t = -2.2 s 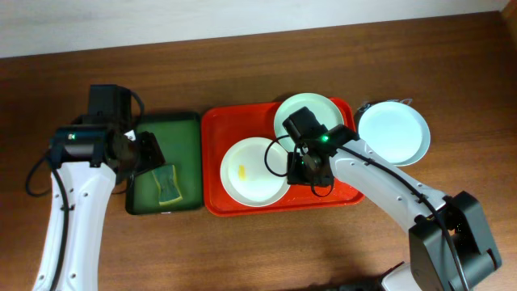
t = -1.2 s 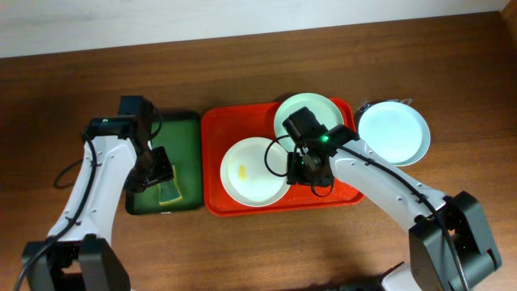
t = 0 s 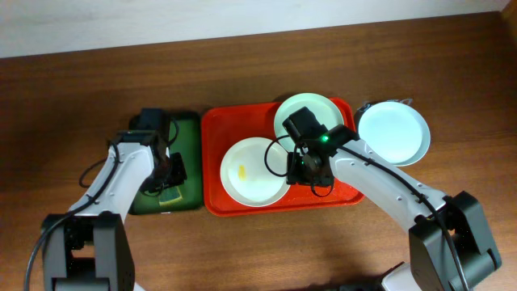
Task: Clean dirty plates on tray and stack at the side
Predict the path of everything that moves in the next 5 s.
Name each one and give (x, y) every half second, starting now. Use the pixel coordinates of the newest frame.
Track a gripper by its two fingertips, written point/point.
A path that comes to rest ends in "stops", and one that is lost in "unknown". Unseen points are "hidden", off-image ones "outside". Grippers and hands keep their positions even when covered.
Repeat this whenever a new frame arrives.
green and yellow sponge: (168, 186) (169, 187) (168, 174) (171, 152) (192, 150) (218, 161) (235, 171) (237, 174) (238, 168) (242, 164) (228, 162)
robot's left gripper: (163, 185)/(176, 181) (161, 189)/(174, 185) (169, 186)/(169, 186) (167, 144)/(167, 144) (190, 139)/(190, 139) (233, 158)/(233, 158) (237, 166)/(237, 166) (249, 180)/(249, 180) (241, 168)/(241, 168) (254, 164)/(254, 164) (250, 163)/(250, 163)
robot's right gripper: (291, 177)/(310, 179) (291, 177)/(310, 179) (290, 176)/(309, 178) (290, 179)/(300, 180) (294, 180)/(294, 180) stops

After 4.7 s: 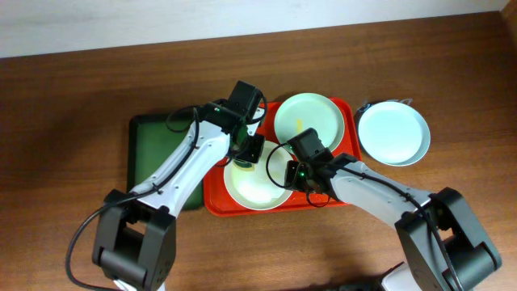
green and yellow sponge: (244, 162) (218, 161) (191, 160) (175, 173) (175, 178) stops
white plate: (259, 175) (259, 175) (259, 175) (259, 175) (259, 175) (255, 174) (232, 140) (194, 121) (163, 89) (154, 78) (196, 100)
robot's left gripper: (248, 153)/(248, 153) (256, 177)/(256, 177) (208, 151)/(208, 151) (174, 163)/(174, 163) (144, 146)/(183, 137) (112, 129)/(148, 109) stops
robot's right gripper: (294, 180)/(294, 180) (294, 180)/(294, 180) (294, 180)/(294, 180) (294, 181)/(294, 181) (294, 181)/(295, 181) (291, 177)/(291, 177) (272, 138)/(272, 138) (227, 122)/(227, 122) (200, 74)/(200, 74) (182, 61)/(182, 60) (214, 105)/(215, 105)

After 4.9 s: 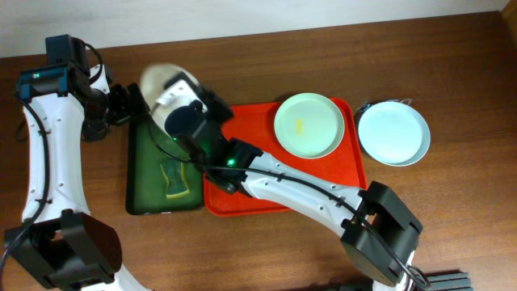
white plate: (171, 99) (296, 106) (395, 113) (393, 122) (391, 130) stops
pale green plate: (309, 125) (309, 125) (309, 125) (309, 125) (309, 125) (309, 125) (307, 125) (289, 138) (263, 157) stops
robot's right gripper: (201, 86)/(201, 86) (280, 98)/(280, 98) (458, 137)/(458, 137) (419, 137)/(434, 150) (347, 128)/(368, 134) (339, 136)/(349, 139) (331, 137)/(341, 139) (330, 141)/(330, 141) (287, 154)/(301, 155) (303, 127)/(325, 145) (296, 148)/(313, 150)

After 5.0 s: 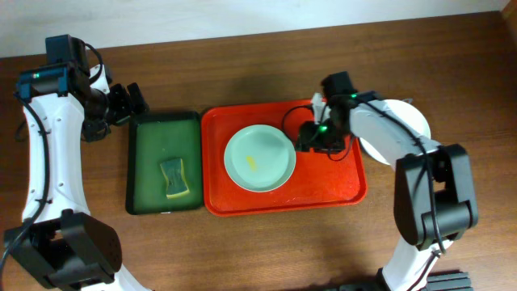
pale green plate: (259, 158) (259, 158) (265, 159) (268, 160) stops
robot's left gripper: (113, 129)/(149, 109) (113, 129)/(149, 109) (113, 129)/(149, 109) (158, 162)/(196, 152) (170, 173)/(184, 171) (171, 183)/(181, 181) (164, 175)/(185, 170) (162, 170)/(186, 164) (162, 172)/(185, 167) (164, 172)/(183, 167) (166, 175)/(179, 171)
robot's right gripper: (296, 148)/(313, 150) (294, 152)/(303, 151) (300, 157)/(300, 157) (302, 159)/(302, 159) (302, 159)/(303, 159) (302, 159)/(303, 159) (302, 159)/(303, 159) stops

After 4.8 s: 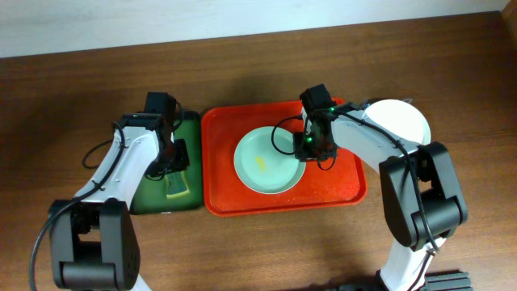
green and yellow sponge: (174, 178) (175, 180) (174, 175) (170, 160) (176, 152) (199, 154) (222, 157) (235, 163) (237, 163) (236, 160) (243, 167)
pale green plate: (270, 160) (270, 160) (270, 159) (269, 156) (266, 154) (259, 156) (252, 158) stops
robot's left gripper: (165, 171)/(179, 167) (169, 180)/(180, 177) (171, 149)/(171, 149) (166, 141)/(166, 141) (166, 141)/(166, 141) (169, 141)/(169, 141) (210, 137)/(210, 137) (234, 154)/(234, 154) (249, 159)/(249, 159) (242, 161)/(242, 161) (238, 155)/(238, 155)
robot's right gripper: (299, 157)/(306, 157) (299, 157)/(306, 157) (305, 164)/(306, 164) (300, 156)/(306, 157) (296, 159)/(308, 160) (300, 159)/(301, 159) (289, 161)/(289, 161) (282, 165)/(282, 165) stops

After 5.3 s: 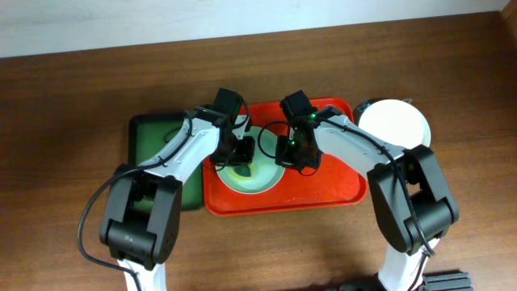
green and yellow sponge: (241, 169) (170, 156) (175, 176) (174, 170) (174, 170) (174, 170) (174, 170) hidden (174, 170) stops
pale green plate: (250, 160) (250, 160) (251, 159) (255, 157) (255, 153) (240, 139) (183, 144) (165, 144) (181, 146) (325, 105) (373, 117)
robot's left gripper: (248, 163)/(248, 163) (172, 146)/(172, 146) (157, 158)/(189, 151) (94, 111)/(137, 91) stops
robot's right gripper: (284, 166)/(284, 166) (284, 166)/(284, 166) (280, 164)/(289, 166) (289, 162)/(289, 162) (290, 162)/(290, 163) (283, 134)/(283, 134) (219, 136)/(219, 136) (183, 130)/(184, 130) (206, 125)/(206, 125) (365, 109)/(365, 109) (429, 132)/(442, 142)

